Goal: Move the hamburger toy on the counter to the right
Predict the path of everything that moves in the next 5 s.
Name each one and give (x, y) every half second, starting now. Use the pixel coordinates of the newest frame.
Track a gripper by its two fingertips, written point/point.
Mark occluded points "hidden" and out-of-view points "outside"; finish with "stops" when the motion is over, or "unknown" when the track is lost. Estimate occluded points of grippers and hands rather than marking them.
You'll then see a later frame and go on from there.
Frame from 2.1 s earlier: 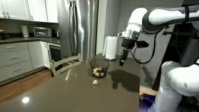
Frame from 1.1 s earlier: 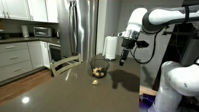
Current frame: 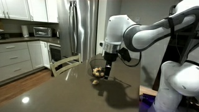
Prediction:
gripper: (108, 70)/(106, 78) (104, 72)/(101, 80) (100, 72)/(98, 80) (98, 74)/(96, 83) (96, 75)/(94, 84) (97, 76)/(95, 85) (97, 79)/(96, 86) (96, 79)/(95, 86) (95, 81)/(95, 85) (95, 82)/(95, 84) (94, 82)/(93, 84)

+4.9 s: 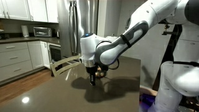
small tan hamburger toy: hidden hidden hidden (93, 53) (97, 44) (102, 45) (107, 45) (110, 50) (110, 54) (109, 57) (108, 60)
gripper: (94, 82)/(94, 85) (92, 79)/(92, 81) (90, 67)/(90, 69) (93, 52)/(92, 54) (98, 45)/(96, 46) (103, 44)/(102, 44) (108, 46)/(106, 46) (111, 51)/(109, 51) (111, 55)/(110, 56) (109, 58)/(107, 58) (110, 61)/(108, 61)

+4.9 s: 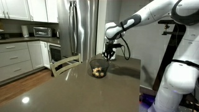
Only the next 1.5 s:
small tan hamburger toy: (108, 60) (107, 61) (101, 66) (101, 66)

